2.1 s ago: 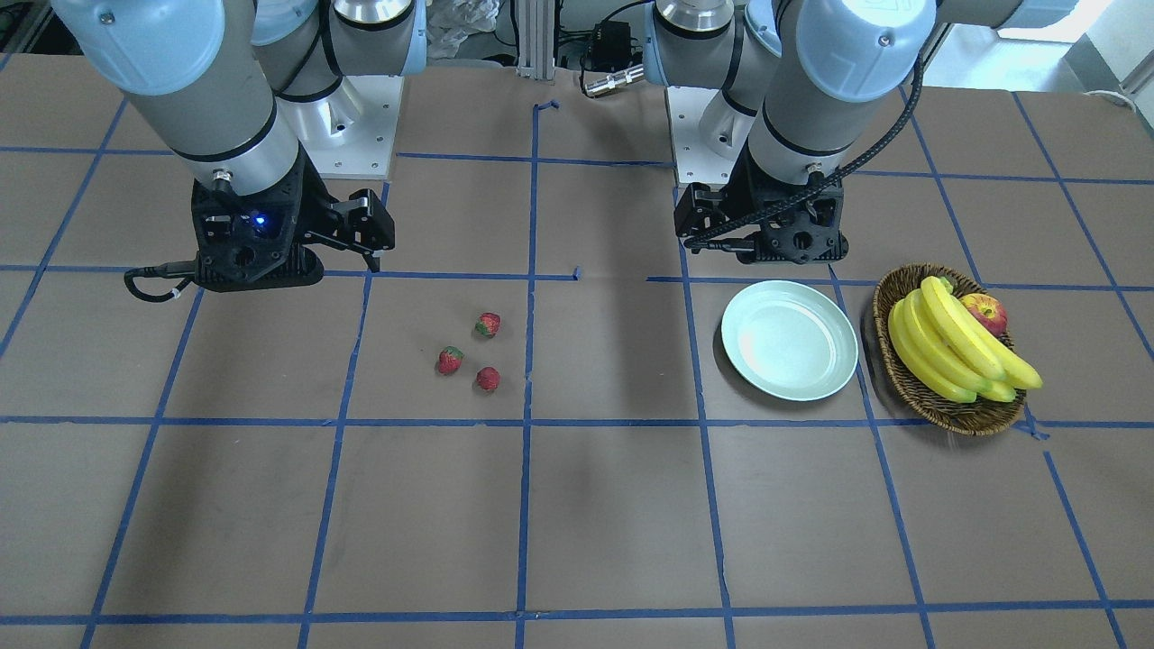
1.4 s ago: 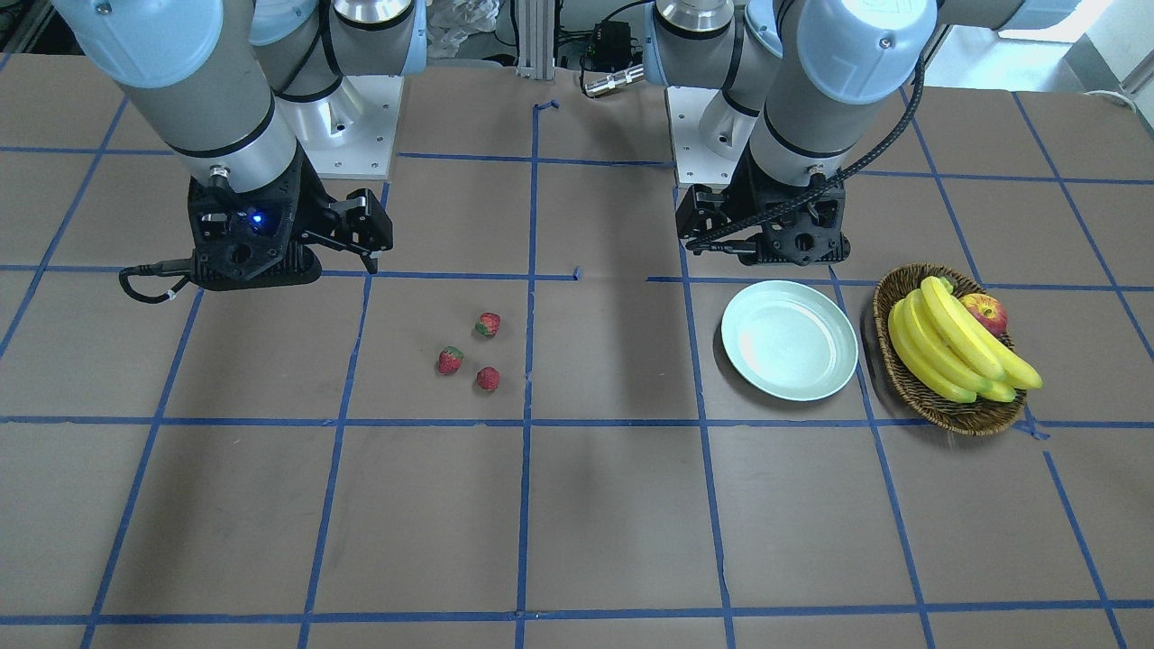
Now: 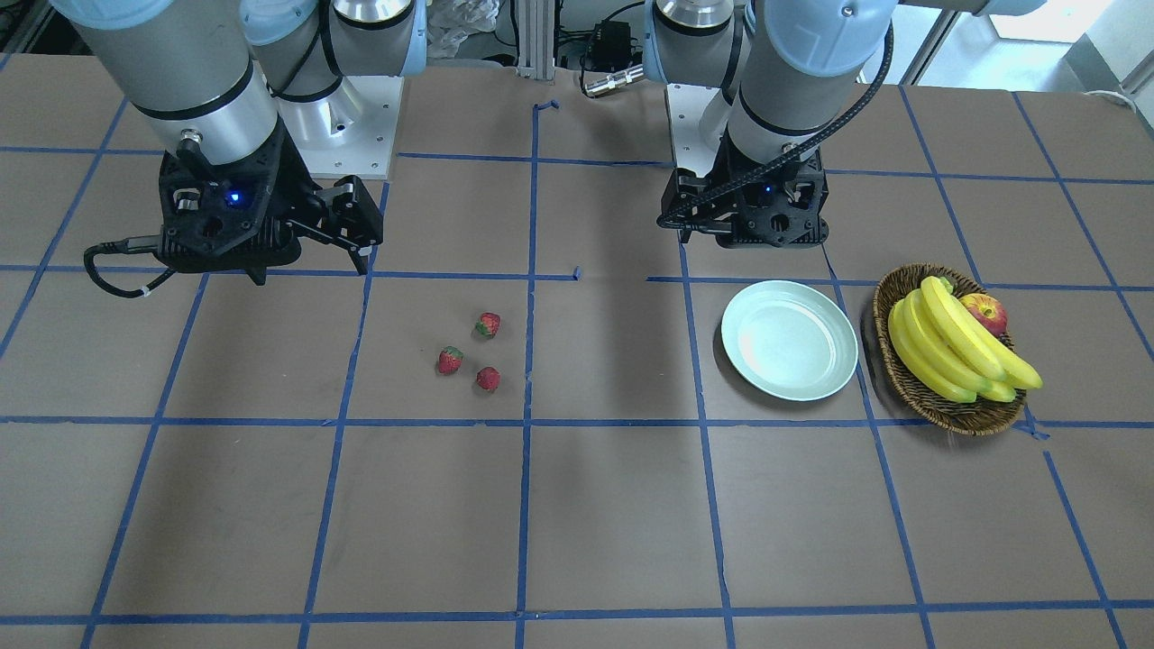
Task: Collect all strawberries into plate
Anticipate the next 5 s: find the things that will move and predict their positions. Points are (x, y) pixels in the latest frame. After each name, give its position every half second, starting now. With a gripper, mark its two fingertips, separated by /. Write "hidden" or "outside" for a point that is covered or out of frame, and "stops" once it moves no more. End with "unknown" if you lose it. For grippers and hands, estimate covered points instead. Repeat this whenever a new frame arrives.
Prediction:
robot's left gripper: (765, 236)/(687, 237) (770, 240)/(692, 241) (770, 243)/(693, 245) (767, 251)/(691, 252) (761, 287)/(687, 290) (770, 313)/(697, 317) (794, 302)/(717, 308) (790, 297)/(714, 303) stops
robot's right gripper: (363, 269)/(270, 278) (364, 263)/(273, 271) (366, 263)/(277, 271) (378, 265)/(294, 273) (397, 278)/(317, 287) (437, 306)/(367, 316) (449, 312)/(386, 322) (463, 340)/(401, 344) (468, 352)/(407, 354) (472, 352)/(412, 354) (466, 355)/(422, 356)

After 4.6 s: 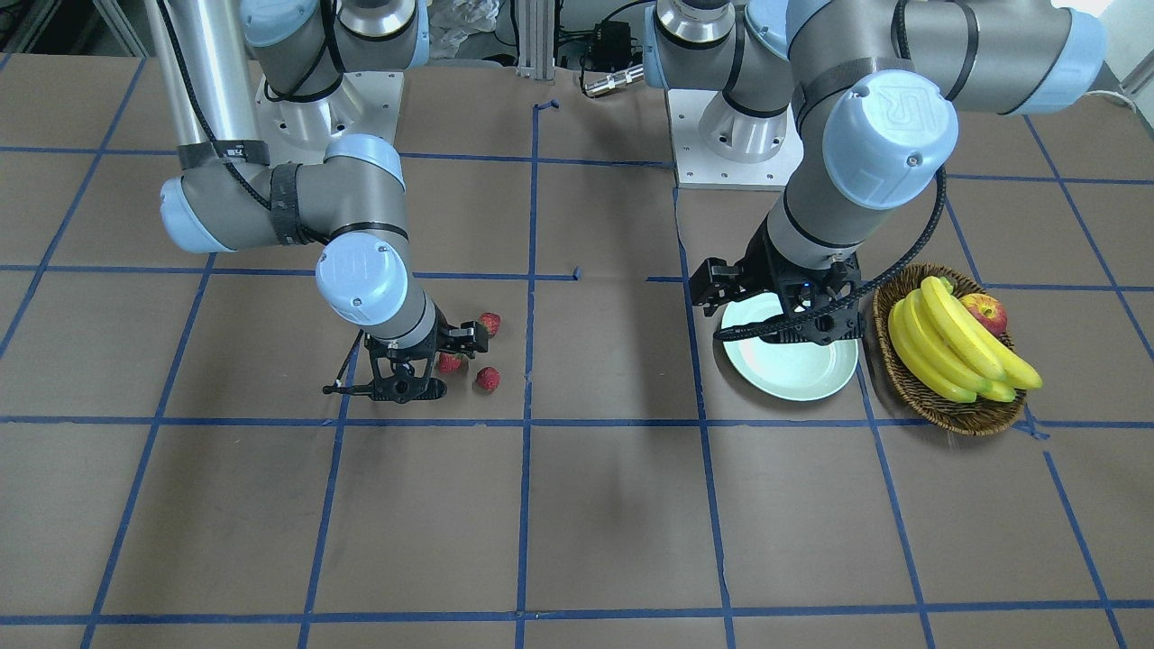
red strawberry: (449, 361) (445, 365) (441, 369) (475, 369) (520, 367) (564, 366) hidden hidden hidden (591, 332) (591, 332)
robot's left gripper: (784, 303)/(710, 309) (783, 303)/(709, 309) (783, 303)/(709, 309) (790, 299)/(715, 305) (814, 296)/(740, 305) stops
robot's right gripper: (472, 352)/(412, 354) (465, 355)/(424, 356) (456, 359)/(435, 359) (473, 366)/(450, 365) (562, 352)/(539, 353) (590, 365)/(569, 367) (593, 361)/(558, 365) (603, 350)/(552, 355) (598, 338)/(533, 342) (565, 350)/(498, 354) (530, 358)/(464, 365)

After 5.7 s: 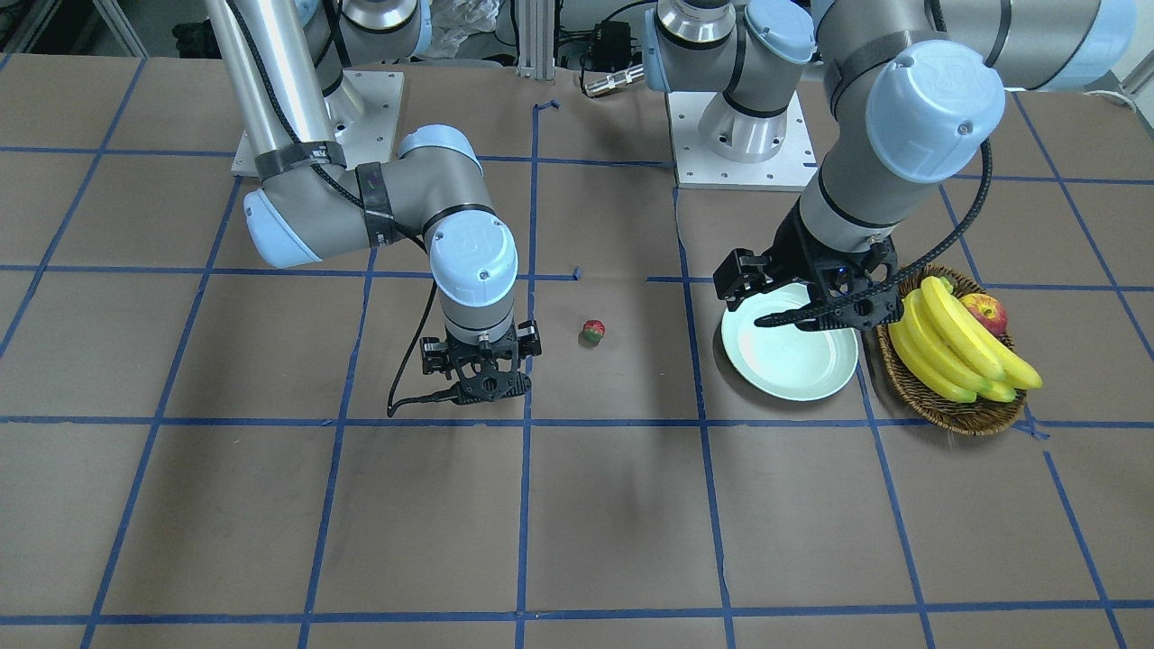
robot's right gripper: (514, 361)/(452, 371) (512, 370)/(457, 380) (512, 375)/(461, 384) (506, 382)/(471, 389) (502, 389)/(481, 392) (537, 390)/(516, 394) (570, 377)/(549, 382) (580, 373)/(550, 381) (586, 352)/(524, 367) (538, 305)/(475, 320) (518, 286)/(458, 295)

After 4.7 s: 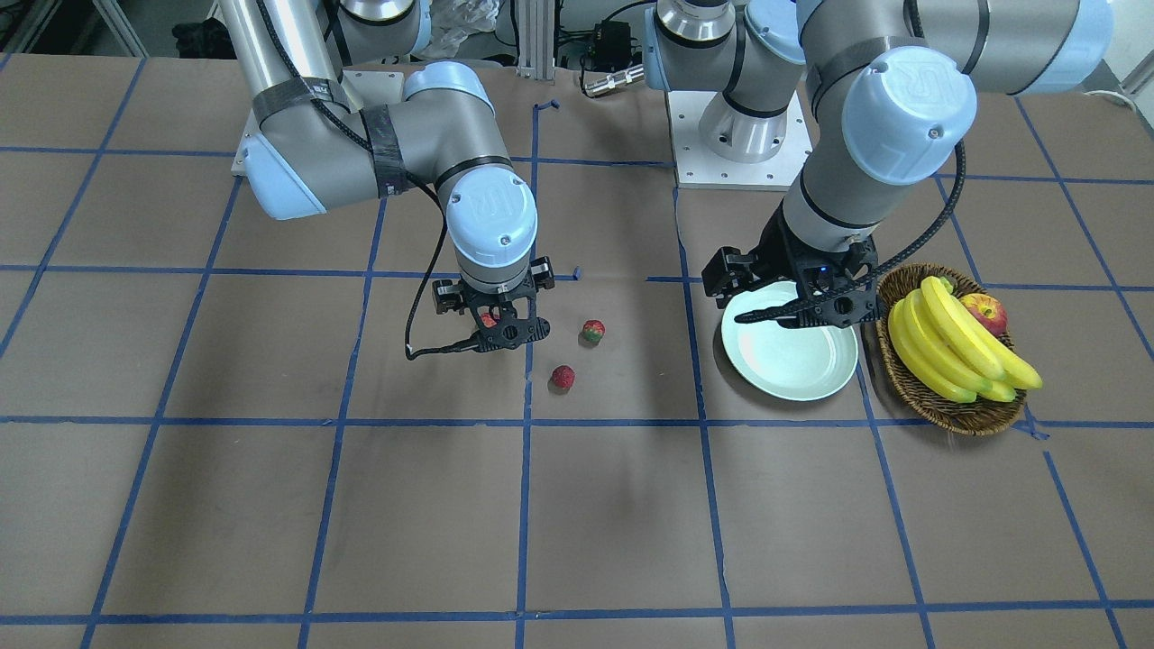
red strawberry: (487, 324) (487, 324) (487, 324) hidden hidden hidden hidden (506, 343) (541, 360) (561, 370) hidden
robot's right gripper: (526, 293)/(464, 307) (514, 286)/(455, 294) (513, 305)/(454, 307) (515, 317)/(456, 314) (512, 313)/(456, 309) (502, 315)/(468, 313) (494, 319)/(477, 318) (506, 335)/(487, 334) (538, 350)/(519, 350) (590, 376)/(570, 376) (612, 377)/(594, 379)

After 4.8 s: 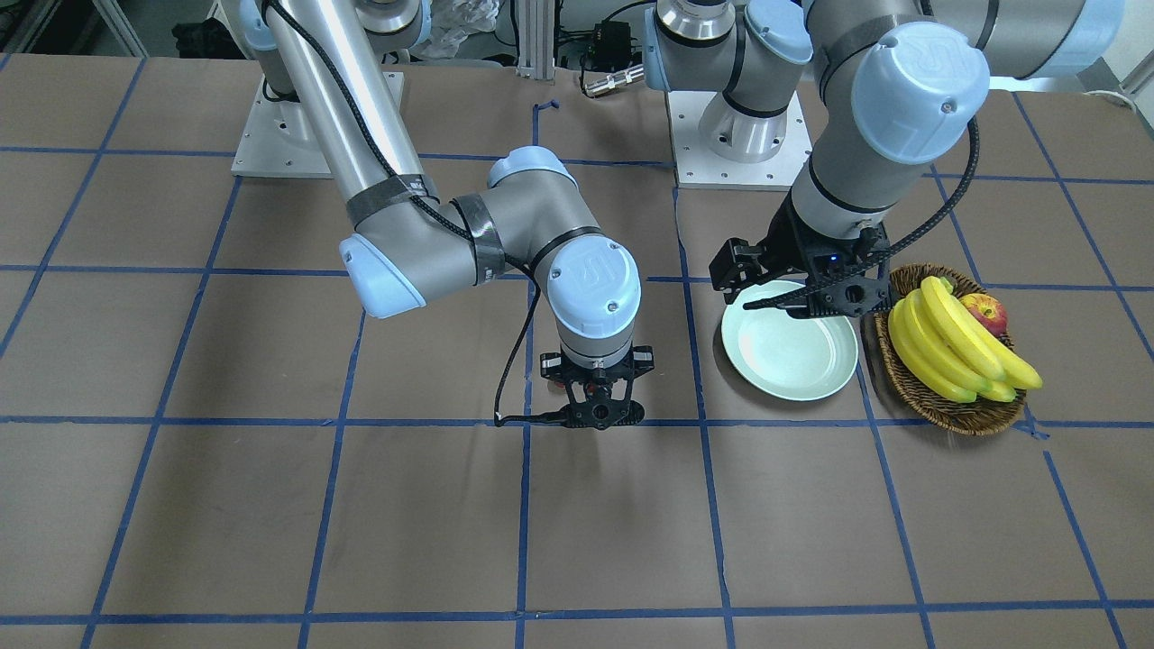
robot's left gripper: (805, 289)/(730, 297) (804, 289)/(730, 297) (804, 289)/(729, 297) (803, 289)/(729, 297) (802, 290)/(727, 298) (792, 306)/(719, 315) (756, 325)/(684, 334) (707, 357)/(637, 360) (671, 377)/(605, 371) (649, 386)/(589, 374) (643, 392)/(586, 379)
robot's right gripper: (607, 379)/(589, 381) (617, 374)/(599, 376) (621, 367)/(591, 370) (630, 352)/(579, 359) (614, 321)/(545, 328) (508, 268)/(428, 274) (395, 251)/(308, 255) (351, 253)/(261, 255) stops

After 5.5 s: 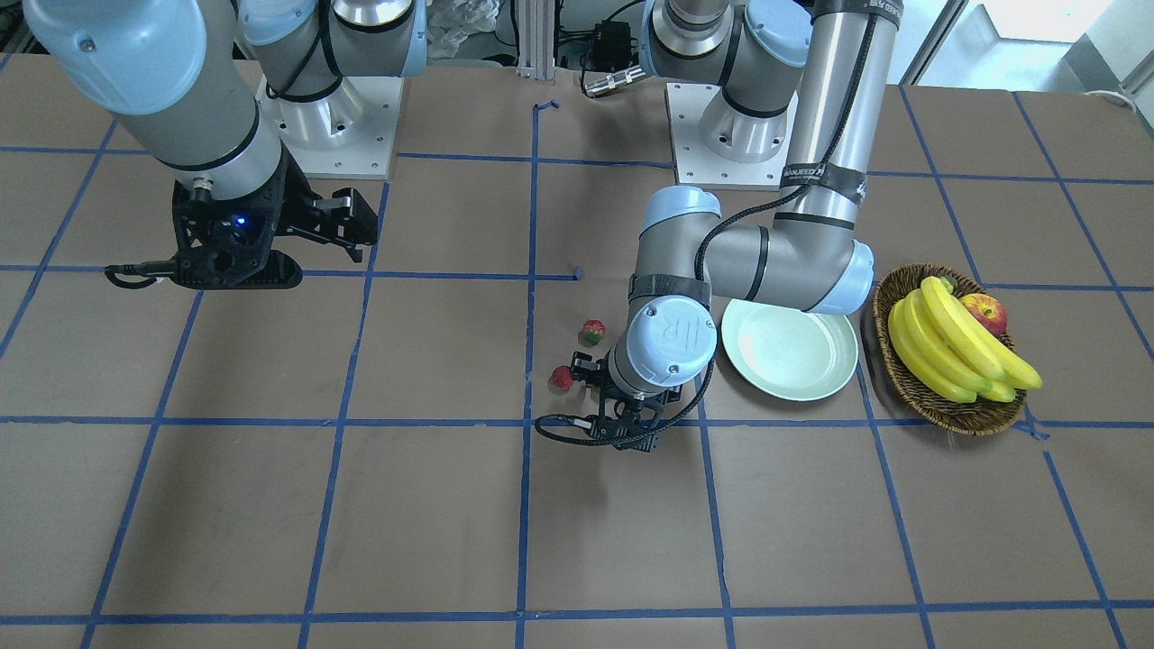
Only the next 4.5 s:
robot's left gripper: (638, 391)/(590, 380) (627, 387)/(599, 381) (628, 383)/(607, 378) (701, 367)/(679, 360) (813, 347)/(791, 339) (841, 343)/(817, 334) (853, 345)/(799, 325) (785, 340)/(726, 324) (700, 328)/(642, 315) (638, 324)/(584, 308)

